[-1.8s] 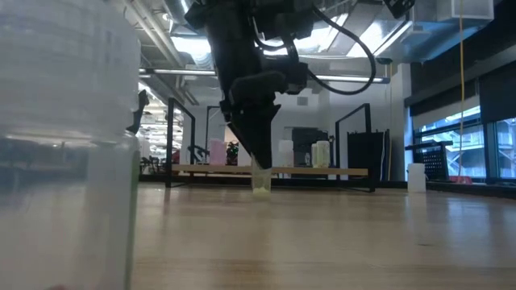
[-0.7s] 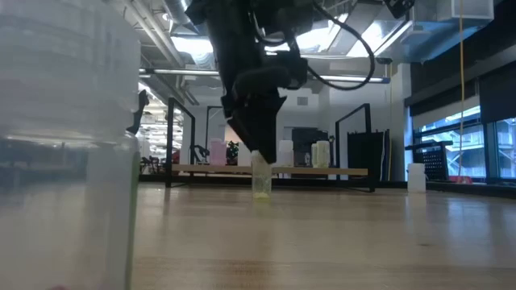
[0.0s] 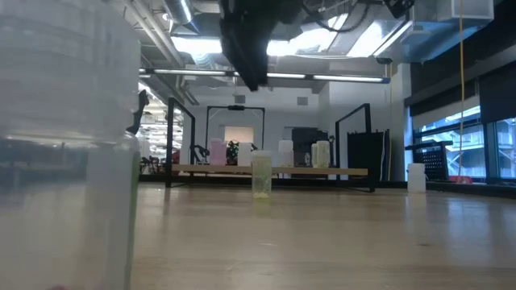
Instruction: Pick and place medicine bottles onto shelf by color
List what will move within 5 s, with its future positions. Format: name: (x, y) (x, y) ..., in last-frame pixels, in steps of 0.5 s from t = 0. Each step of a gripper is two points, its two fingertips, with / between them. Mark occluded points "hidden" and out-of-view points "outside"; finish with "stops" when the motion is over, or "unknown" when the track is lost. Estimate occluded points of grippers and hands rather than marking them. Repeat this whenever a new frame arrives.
robot's left gripper: (253, 93)/(261, 87) (228, 49)/(240, 41) (210, 9)/outside outside outside outside stops
robot's right gripper: outside outside outside outside (302, 0)/(301, 5) (294, 3)/(287, 18) (289, 54)/(270, 65) (272, 112)/(256, 115) (268, 130)/(250, 132) (262, 148)/(244, 147) (261, 165)/(245, 163)

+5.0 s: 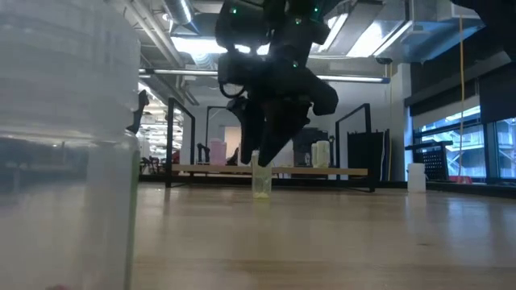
yellow translucent medicine bottle: (261, 175) (261, 175) (261, 175) (265, 157) (286, 122) (309, 110) (324, 116) (328, 122) (328, 135) (328, 140) (329, 146)
robot's right gripper: (261, 165)/(245, 163) (261, 175)/(247, 173) (257, 174)/(250, 173) (258, 160)/(252, 161) (279, 117)/(275, 120) (305, 94)/(303, 98) (316, 111)/(318, 112) (318, 123)/(325, 125) (317, 136)/(324, 137) (321, 138)/(322, 137) (322, 138)/(320, 138)

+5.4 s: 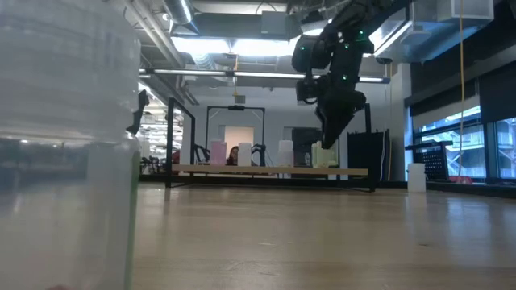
robot's right gripper: (325, 149)/(323, 149) (324, 150)/(322, 149) (326, 151)/(325, 150) (326, 151)/(325, 150) (326, 151)/(324, 149) (327, 151)/(325, 149) (327, 151)/(325, 149) (326, 139)/(324, 138) (305, 92)/(306, 94) (302, 33)/(299, 40) outside

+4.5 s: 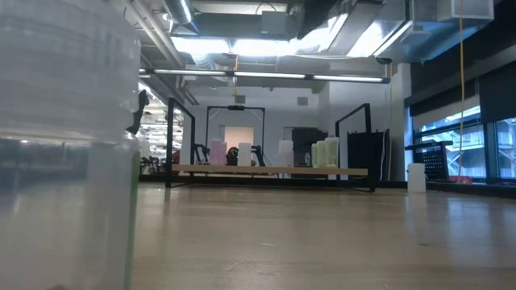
robot's right gripper: (302, 33)/(299, 40) outside outside outside outside stops

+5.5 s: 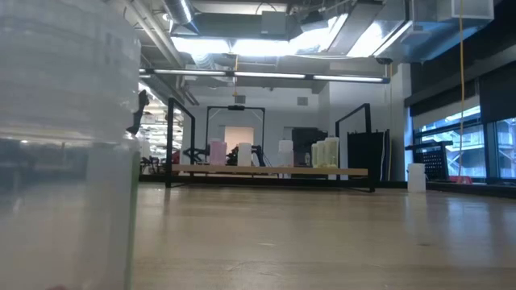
white medicine bottle: hidden hidden hidden (129, 21) (197, 74) (214, 130) (221, 154) (224, 170) (227, 173) stops
robot's left gripper: outside outside outside (132, 48)/(133, 39) (204, 79)/(204, 74) (213, 135)/(211, 135) (220, 154)/(219, 155) (226, 167)/(225, 168) (226, 167)/(225, 168) (223, 160)/(221, 161) (228, 96)/(231, 90)

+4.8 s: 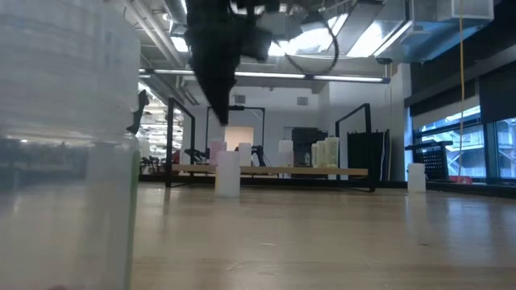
robot's left gripper: (224, 126)/(223, 122) (209, 66)/(218, 60) (177, 22)/(182, 13) outside outside stops
robot's right gripper: outside outside outside outside (246, 29)/(245, 39) (238, 36)/(233, 43) (236, 43)/(232, 49) (232, 50)/(225, 55) (231, 50)/(225, 55) stops

